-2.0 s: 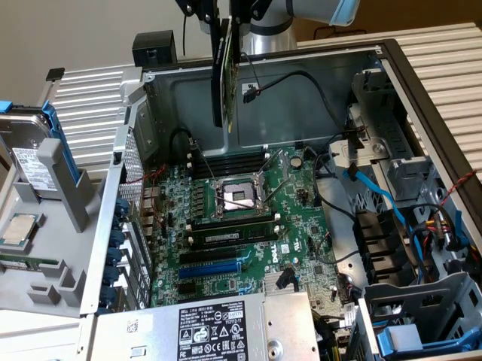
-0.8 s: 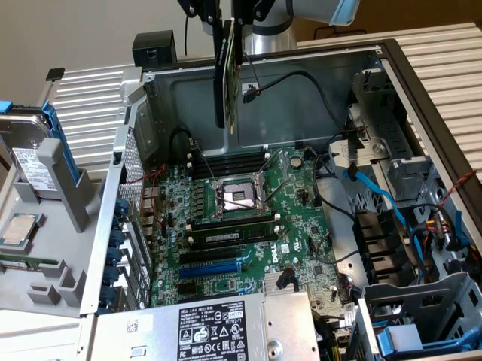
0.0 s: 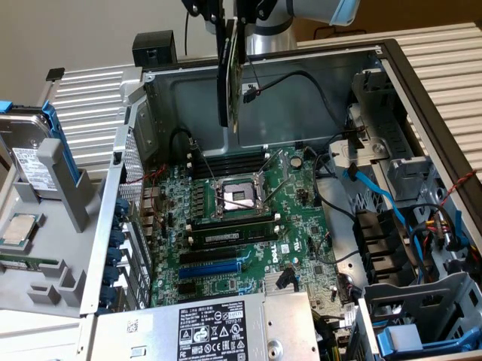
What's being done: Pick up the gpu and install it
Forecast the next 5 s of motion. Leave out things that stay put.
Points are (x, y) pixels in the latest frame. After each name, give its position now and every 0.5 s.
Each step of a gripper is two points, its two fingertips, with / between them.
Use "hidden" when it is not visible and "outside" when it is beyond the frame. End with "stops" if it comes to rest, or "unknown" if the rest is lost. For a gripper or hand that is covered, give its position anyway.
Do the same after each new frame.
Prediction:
black two-finger gripper: (221, 65)/(242, 64) (226, 65)/(246, 64) (230, 66)/(249, 65) (230, 66)/(249, 66) (230, 68)/(249, 67) (229, 69)/(248, 68) (228, 70)/(247, 68) (227, 71)/(246, 68) (226, 73)/(244, 69) stops

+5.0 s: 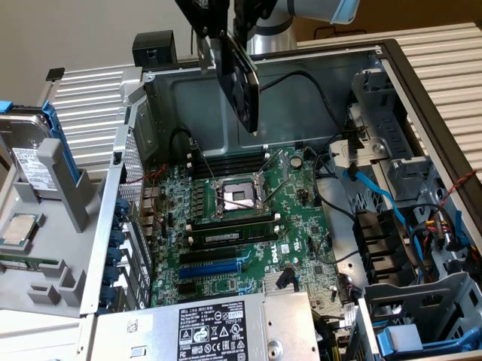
graphics card with black fan: (230, 74) (229, 74) (227, 74) (224, 74) (223, 75) (221, 76) (219, 76) (218, 77) (217, 78) (215, 80) (214, 82)
black two-finger gripper: (224, 75)/(242, 70) (222, 78)/(239, 71) (220, 80)/(236, 73) (218, 83)/(233, 74) (216, 85)/(230, 76) (215, 87)/(228, 78) (215, 88)/(226, 79) (215, 89)/(226, 80) (215, 91)/(225, 81) stops

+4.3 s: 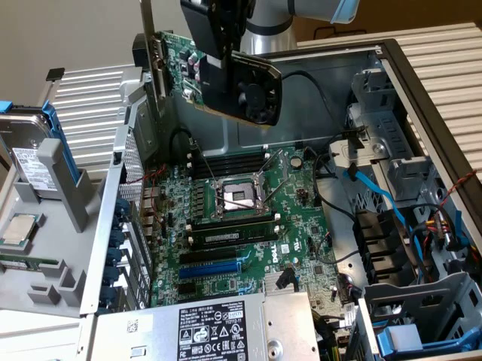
graphics card with black fan: (215, 79) (215, 81) (214, 84) (213, 86) (214, 89) (215, 92) (216, 95) (218, 99) (218, 97) stops
black two-finger gripper: (215, 92)/(224, 82) (217, 93)/(224, 84) (218, 95)/(223, 85) (219, 96)/(222, 87) (221, 98)/(223, 88) (224, 100)/(225, 90) (226, 102)/(227, 92) (229, 105)/(229, 94) (230, 103)/(230, 93) stops

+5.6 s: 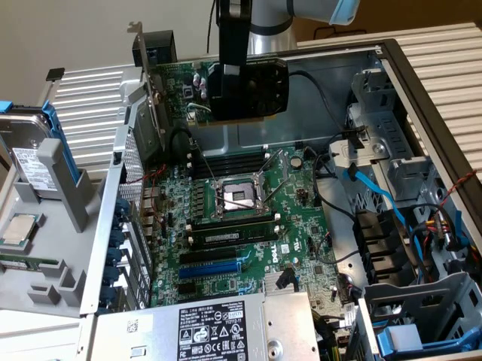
graphics card with black fan: (218, 92) (218, 90) (218, 89) (218, 89) (218, 89) (218, 91) (216, 96) (215, 100) (214, 103) (213, 106) (212, 110)
black two-finger gripper: (231, 97)/(231, 87) (231, 96)/(231, 86) (230, 96)/(230, 86) (230, 96)/(230, 86) (230, 96)/(230, 86) (229, 97)/(229, 87) (227, 101)/(227, 92) (226, 105)/(226, 95) (225, 109)/(225, 98) (225, 112)/(225, 102) (225, 117)/(225, 106)

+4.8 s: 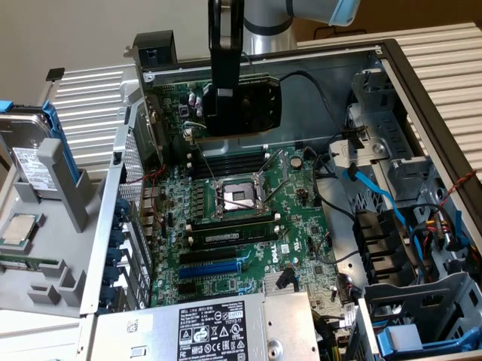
graphics card with black fan: (212, 108) (213, 114) (213, 119) (213, 124) (213, 130) (213, 136) (213, 143) (213, 149) (213, 155) (212, 162) (212, 168)
black two-finger gripper: (224, 114)/(224, 104) (225, 120)/(225, 110) (225, 126)/(225, 116) (226, 132)/(226, 122) (227, 138)/(227, 127) (226, 145)/(226, 134) (226, 151)/(226, 140) (226, 158)/(226, 146) (226, 164)/(226, 153) (225, 171)/(225, 160) (226, 177)/(226, 166)

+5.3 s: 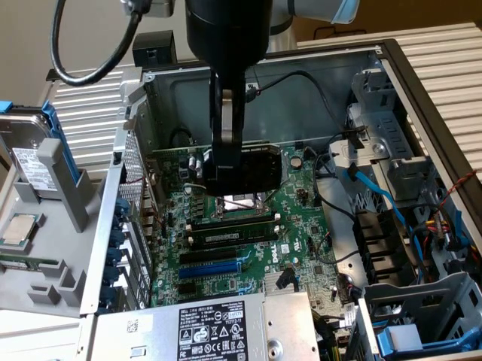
graphics card with black fan: (212, 171) (212, 176) (211, 181) (210, 186) (209, 191) (209, 195) (208, 199) (207, 202) (207, 206) stops
black two-finger gripper: (226, 180)/(226, 169) (225, 186)/(225, 174) (224, 191)/(224, 179) (224, 196)/(224, 184) (223, 201)/(223, 190) (222, 205)/(222, 193) (222, 208)/(222, 197) (221, 212)/(221, 201) (220, 216)/(220, 205) stops

